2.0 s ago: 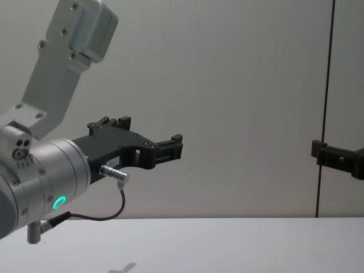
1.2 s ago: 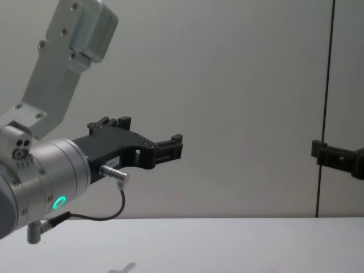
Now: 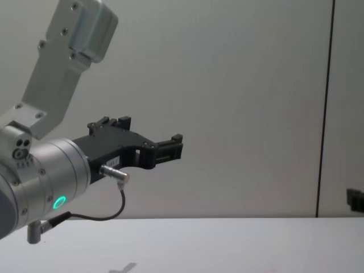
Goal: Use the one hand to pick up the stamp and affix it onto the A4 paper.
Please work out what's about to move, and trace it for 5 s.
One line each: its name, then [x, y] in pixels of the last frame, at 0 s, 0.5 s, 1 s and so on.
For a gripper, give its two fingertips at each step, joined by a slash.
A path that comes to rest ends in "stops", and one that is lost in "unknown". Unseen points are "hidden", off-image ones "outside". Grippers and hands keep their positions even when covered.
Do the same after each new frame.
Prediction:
right gripper: [349, 196]/[363, 176] [361, 231]/[363, 210] outside outside outside outside outside outside outside outside outside

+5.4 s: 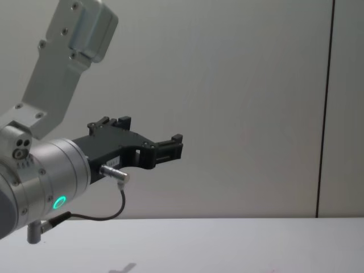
wooden stamp: hidden [355, 255] [330, 266] hidden hidden hidden hidden [304, 265] [344, 266] hidden hidden
right gripper: outside [351, 251]/[363, 244] [325, 264]/[340, 261] outside outside outside outside [295, 272]/[315, 264] [336, 272]/[354, 266] outside outside

